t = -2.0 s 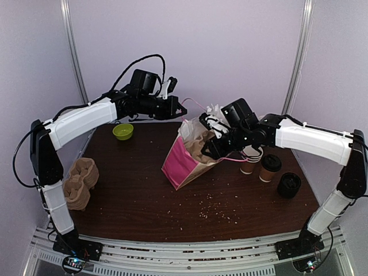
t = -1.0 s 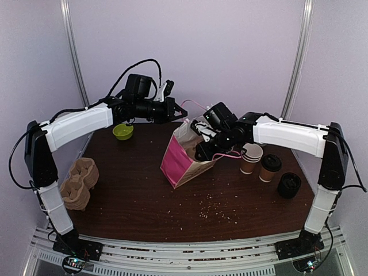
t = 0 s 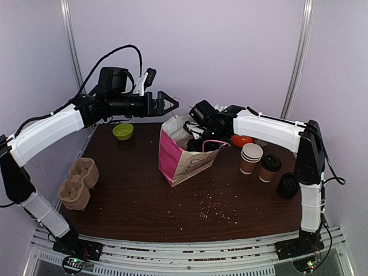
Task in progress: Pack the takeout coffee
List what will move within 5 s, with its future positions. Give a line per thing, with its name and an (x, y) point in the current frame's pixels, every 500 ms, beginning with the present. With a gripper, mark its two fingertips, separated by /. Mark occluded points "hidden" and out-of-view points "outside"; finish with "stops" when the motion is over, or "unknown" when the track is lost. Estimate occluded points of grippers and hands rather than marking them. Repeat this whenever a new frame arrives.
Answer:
pink and cream paper bag: (187, 151) (188, 153) (190, 154) (191, 155) (192, 156) (192, 156) (192, 157) (194, 158) (200, 159) (213, 162) (216, 166)
robot's left gripper: (162, 108)/(178, 106) (142, 128)/(155, 127) (152, 139)/(159, 137) (168, 156)/(171, 156) (168, 156)/(171, 156) (168, 157)/(172, 157) (167, 158)/(172, 158) (165, 157)/(173, 157) (163, 156)/(174, 155) (156, 146)/(171, 146) (153, 138)/(169, 137)
robot's right gripper: (190, 157)/(198, 154) (190, 159)/(199, 155) (192, 161)/(201, 157) (189, 163)/(198, 160) (189, 167)/(201, 162) (187, 170)/(204, 163) (185, 171)/(204, 163) (185, 163)/(205, 157) (183, 147)/(205, 141) (190, 128)/(212, 125) (190, 143)/(211, 139)

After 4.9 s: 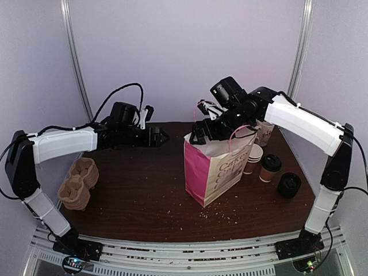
pink and cream paper bag: (216, 166) (216, 166) (215, 167) (215, 168) (219, 170) (221, 174) (210, 170) (200, 165) (193, 161) stops
robot's left gripper: (154, 139)/(169, 139) (165, 117)/(177, 118) (190, 115)/(198, 121) (197, 118)/(198, 118) (195, 115)/(196, 116) (195, 121)/(195, 121) (197, 130)/(197, 130) (190, 126)/(190, 126) (184, 113)/(184, 113) (183, 119)/(183, 120) (180, 126)/(181, 126)
robot's right gripper: (191, 142)/(212, 138) (193, 150)/(212, 144) (193, 151)/(211, 145) (195, 153)/(211, 147) (201, 157)/(218, 149) (197, 113)/(215, 110) (197, 91)/(215, 98) (229, 57)/(246, 71) (218, 120)/(241, 120) (217, 150)/(234, 145) (214, 143)/(233, 138)

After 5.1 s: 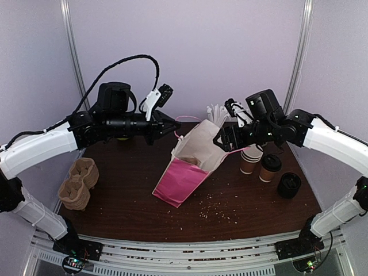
pink and cream paper bag: (191, 163) (190, 165) (185, 169) (184, 176) (182, 179) (185, 171) (185, 165) (179, 166) (180, 168) (178, 168) (172, 168)
brown pulp cup carrier: (183, 173) (182, 175) (176, 176) (177, 175) (173, 176) (179, 166) (182, 163) (178, 174) (178, 180) (177, 181) (173, 181)
robot's left gripper: (180, 126)/(180, 126) (178, 127)/(178, 128) (176, 126)/(176, 127) (172, 145)/(172, 146) (164, 155)/(164, 156) (167, 147)/(167, 148) (168, 147)/(168, 147) (163, 141)/(170, 155) (143, 128)/(157, 147) (154, 141)/(161, 154) (157, 148)/(161, 154)
robot's right gripper: (214, 141)/(234, 135) (210, 143)/(228, 134) (215, 147)/(218, 145) (220, 167)/(220, 166) (218, 177)/(218, 177) (218, 158)/(218, 158) (212, 147)/(212, 147) (215, 150)/(215, 150) (211, 147)/(211, 147) (210, 147)/(210, 147) (208, 147)/(208, 147)

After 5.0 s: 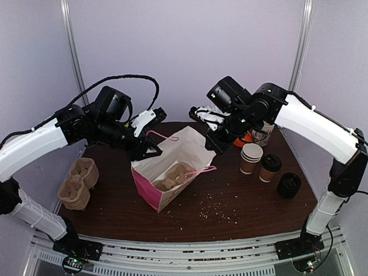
pink and cream paper bag: (171, 168) (175, 167) (173, 160) (175, 162) (175, 163) (178, 164) (178, 164) stops
brown pulp cup carrier: (173, 181) hidden (175, 171) hidden hidden hidden hidden hidden hidden hidden hidden
robot's left gripper: (158, 149)/(161, 153) (159, 148)/(159, 148) (158, 139)/(158, 139) (162, 142)/(163, 142) (163, 143)/(163, 143) (163, 144)/(164, 145) (165, 145)/(165, 145) stops
robot's right gripper: (207, 147)/(207, 147) (207, 143)/(223, 132) (258, 145)/(281, 142) (263, 157)/(285, 156) (263, 161)/(283, 161) (261, 162)/(282, 161) (262, 162)/(283, 161) (262, 162)/(283, 162) (261, 164)/(281, 164) (260, 169)/(280, 169) (261, 168)/(280, 168)

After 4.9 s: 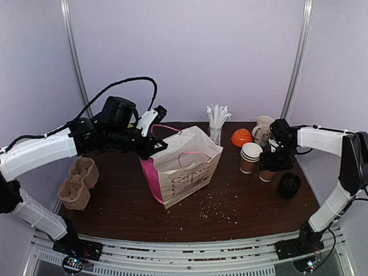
pink and cream paper bag: (181, 165) (179, 164) (180, 165) (181, 166) (181, 167) (182, 171) (187, 176) (189, 185) (191, 187) (198, 177) (201, 170)
brown pulp cup carrier: hidden hidden hidden hidden hidden (181, 182) (184, 180) hidden hidden (191, 183) (197, 185)
brown coffee cup with black lid: (269, 168) (274, 155) (240, 117) (211, 121) (197, 141) (199, 163) (213, 172) (215, 173) (212, 171) (207, 168) (207, 163)
robot's left gripper: (166, 147)/(166, 147) (165, 146)/(165, 146) (167, 145)/(167, 146) (171, 142)/(171, 142) (173, 142)/(173, 142) (176, 145)/(176, 145) (186, 158)/(187, 158) (197, 174)/(198, 174) (200, 169)/(201, 170) (196, 155)/(196, 155) (193, 147)/(194, 147)
robot's right gripper: (261, 168)/(279, 168) (266, 156)/(285, 156) (234, 116)/(254, 116) (206, 115)/(226, 111) (186, 141)/(206, 132) (197, 173)/(216, 160) (207, 182)/(226, 170) (208, 184)/(227, 172) (202, 179)/(222, 170) (197, 175)/(218, 166) (201, 170)/(220, 158)

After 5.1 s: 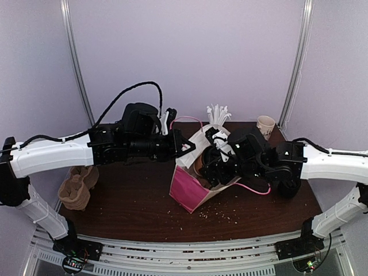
pink and cream paper bag: (201, 169) (197, 172) (193, 172) (191, 172) (190, 172) (191, 172) (192, 173) (192, 173) (192, 172) (192, 171) (190, 170)
brown coffee cup with black lid: (207, 162) (203, 165) (198, 167) hidden hidden hidden hidden hidden hidden hidden hidden
robot's left gripper: (193, 147)/(194, 147) (189, 148)/(190, 148) (185, 148)/(185, 148) (181, 148)/(182, 148) (179, 148)/(179, 148) (180, 149)/(180, 148) (180, 149)/(180, 149) (178, 149)/(178, 149) (177, 148)/(177, 148) (176, 146)/(176, 146) (175, 145)/(178, 143)
robot's right gripper: (200, 170)/(220, 157) (198, 177)/(215, 164) (195, 175)/(212, 163) (188, 174)/(206, 164) (185, 175)/(202, 165) (187, 176)/(204, 166) (191, 181)/(206, 170) (188, 181)/(204, 169) (192, 185)/(205, 172) (191, 184)/(205, 172) (188, 182)/(202, 171)

